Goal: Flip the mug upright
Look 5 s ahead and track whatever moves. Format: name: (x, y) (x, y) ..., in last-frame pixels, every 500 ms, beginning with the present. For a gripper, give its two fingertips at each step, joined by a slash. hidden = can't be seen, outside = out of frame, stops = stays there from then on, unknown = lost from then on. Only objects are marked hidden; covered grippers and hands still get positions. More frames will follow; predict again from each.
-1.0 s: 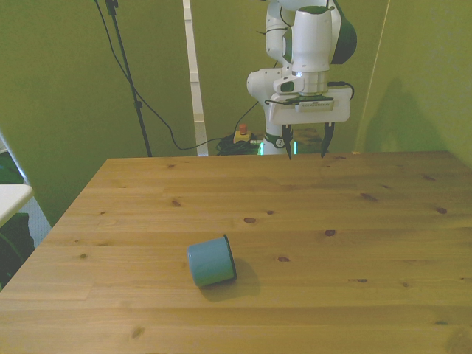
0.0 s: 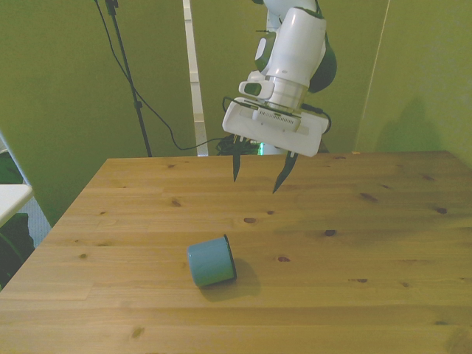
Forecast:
blue enamel mug: (212, 262) (212, 262) (212, 262) (212, 262) (212, 262) (212, 262) (210, 262) (203, 262) (254, 235) (293, 213) (309, 207)
gripper: (237, 179)/(272, 189) (219, 212)/(253, 233) (212, 213)/(242, 240) (198, 216)/(221, 248) (187, 220)/(209, 255) (186, 222)/(206, 254) (187, 236)/(199, 255) (193, 243)/(194, 246) (228, 225)/(228, 225) (273, 212)/(273, 212) (295, 202)/(295, 202)

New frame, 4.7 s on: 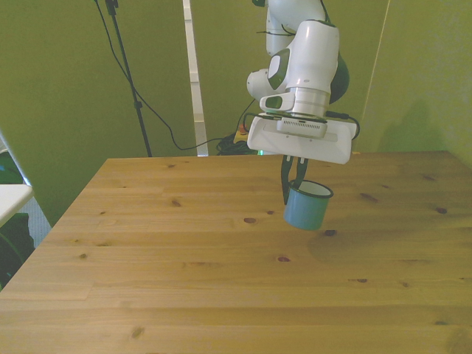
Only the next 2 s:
blue enamel mug: (308, 205) (310, 208) (311, 212) (310, 215) (310, 216)
gripper: (284, 202)/(284, 202) (295, 203)/(295, 203) (292, 211)/(292, 211) (291, 217)/(291, 217) (291, 209)/(299, 210)

